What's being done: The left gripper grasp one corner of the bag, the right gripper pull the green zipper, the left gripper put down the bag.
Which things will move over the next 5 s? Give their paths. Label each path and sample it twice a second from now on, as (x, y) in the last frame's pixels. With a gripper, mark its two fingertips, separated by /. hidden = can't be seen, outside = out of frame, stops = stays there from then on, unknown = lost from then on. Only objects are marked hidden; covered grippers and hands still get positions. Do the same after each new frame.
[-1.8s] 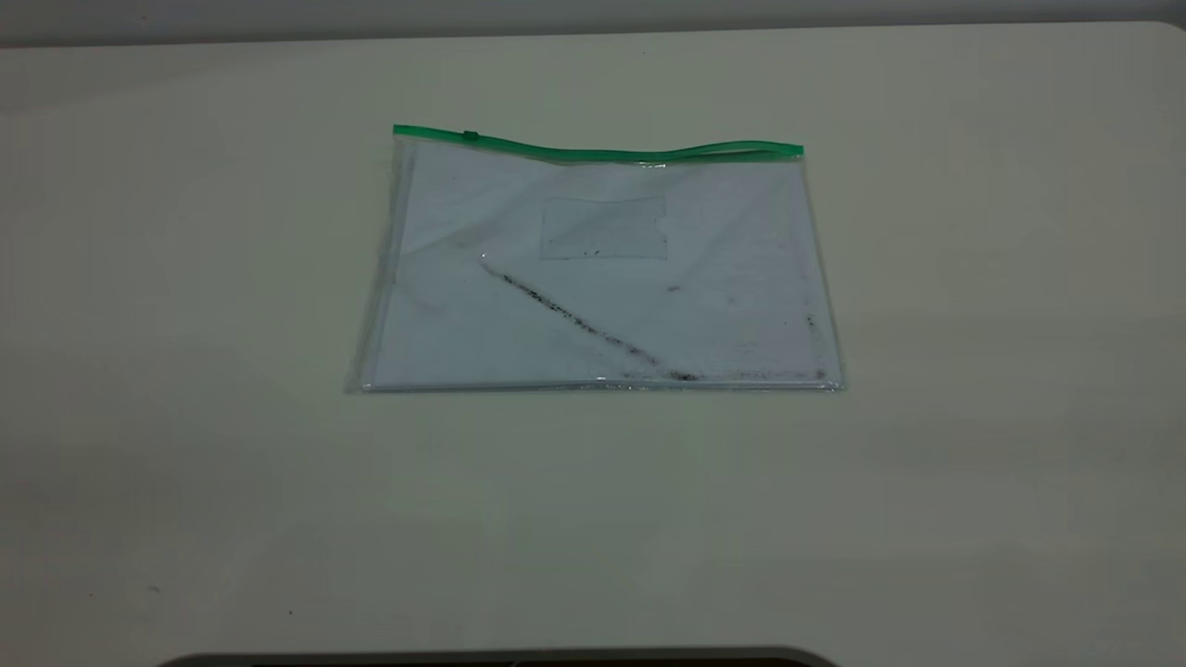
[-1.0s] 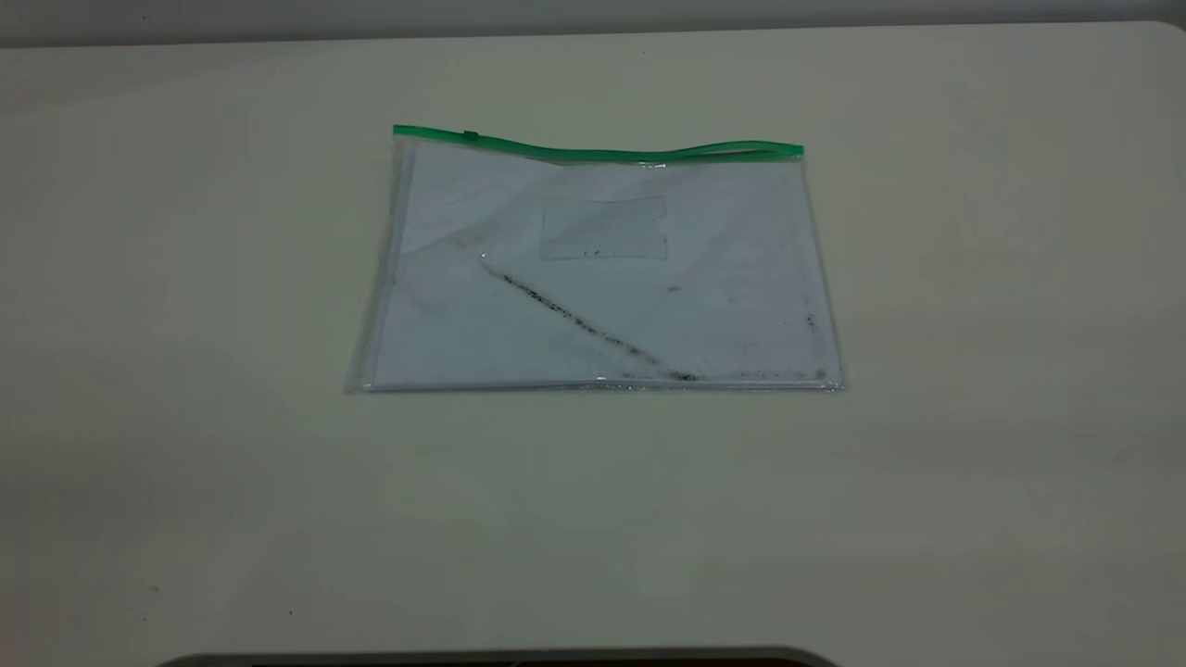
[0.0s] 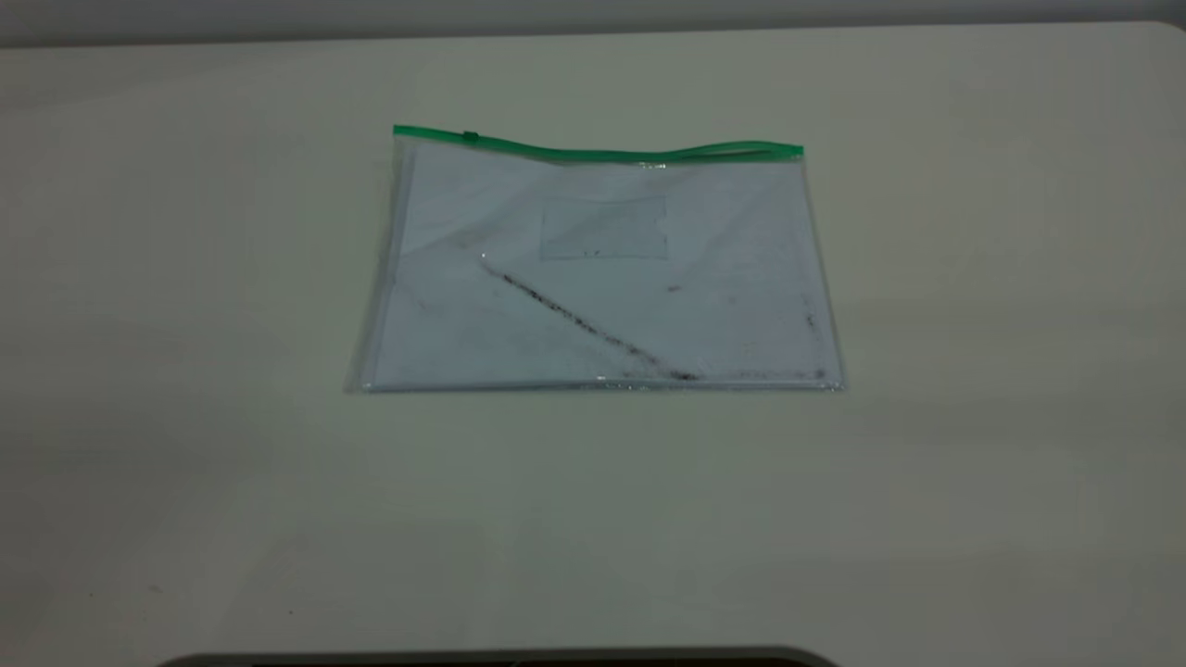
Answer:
clear plastic bag with green zipper: (602, 267) (602, 267) (602, 267) (602, 267) (602, 267) (602, 267) (605, 266) (614, 265) (614, 279) (610, 301) (613, 293)
robot's left gripper: outside outside outside (203, 53)/(262, 48) (327, 114)/(371, 109) (381, 163)/(418, 151) (431, 179)/(462, 166) (458, 170)/(462, 168) (488, 123)/(490, 123) (514, 125)/(513, 128) (520, 88)/(519, 92)
robot's right gripper: outside outside outside outside outside outside outside outside (679, 13)/outside (632, 33)/(653, 3) (582, 42)/(604, 10)

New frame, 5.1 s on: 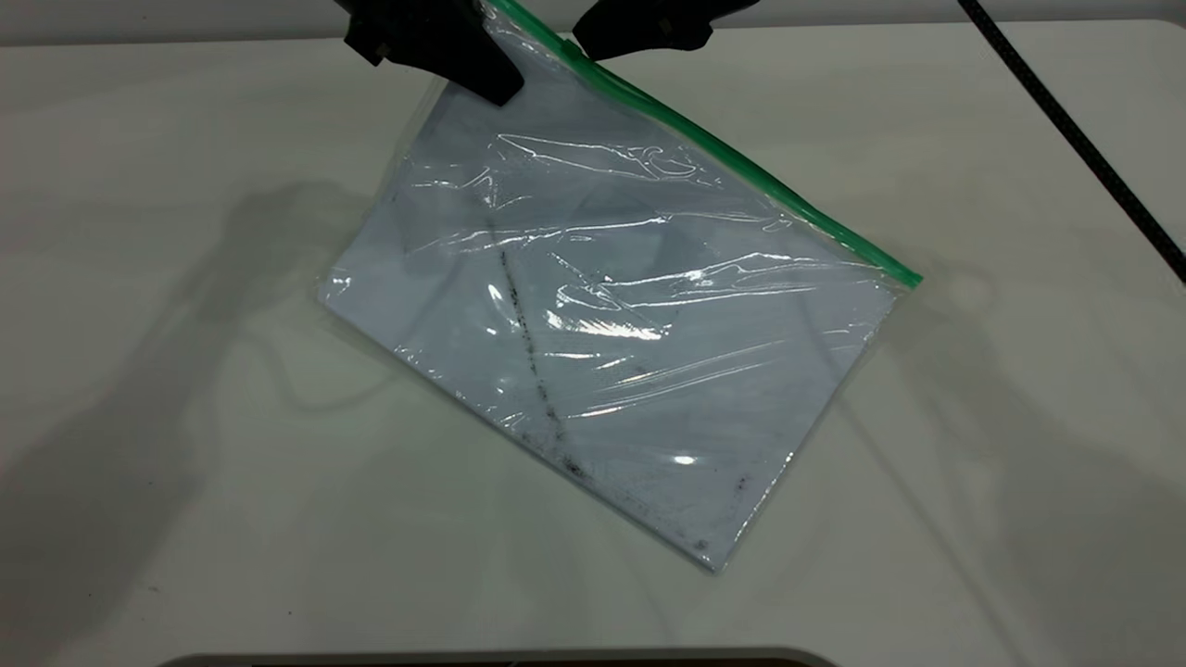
clear plastic bag with green zipper: (613, 291) (617, 280) (625, 280) (618, 252) (607, 218) (597, 185) (565, 152) (556, 124) (549, 113) (563, 135) (626, 241)
robot's left gripper: (521, 87)/(521, 91) (526, 78)/(526, 82) (541, 79)/(541, 83) (542, 78)/(542, 82) (541, 66)/(541, 70) outside outside outside outside outside (532, 48)/(552, 53)
robot's right gripper: (579, 40)/(600, 9) (555, 54)/(575, 28) (555, 45)/(569, 26) (569, 53)/(570, 51) (588, 71)/(589, 68) (694, 71)/(695, 69) (751, 127)/(753, 125) (805, 139)/(807, 137) (817, 148)/(818, 145) (821, 47)/(855, 15) outside

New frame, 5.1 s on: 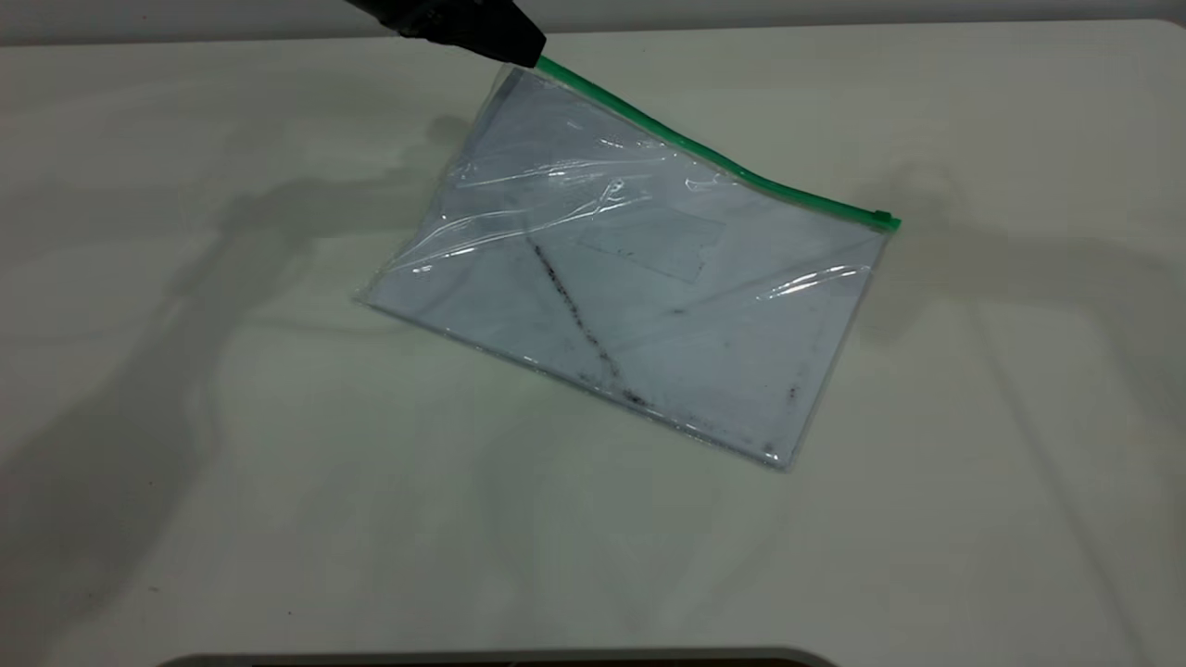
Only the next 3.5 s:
robot's left gripper: (515, 44)/(544, 51) outside outside outside outside outside outside outside

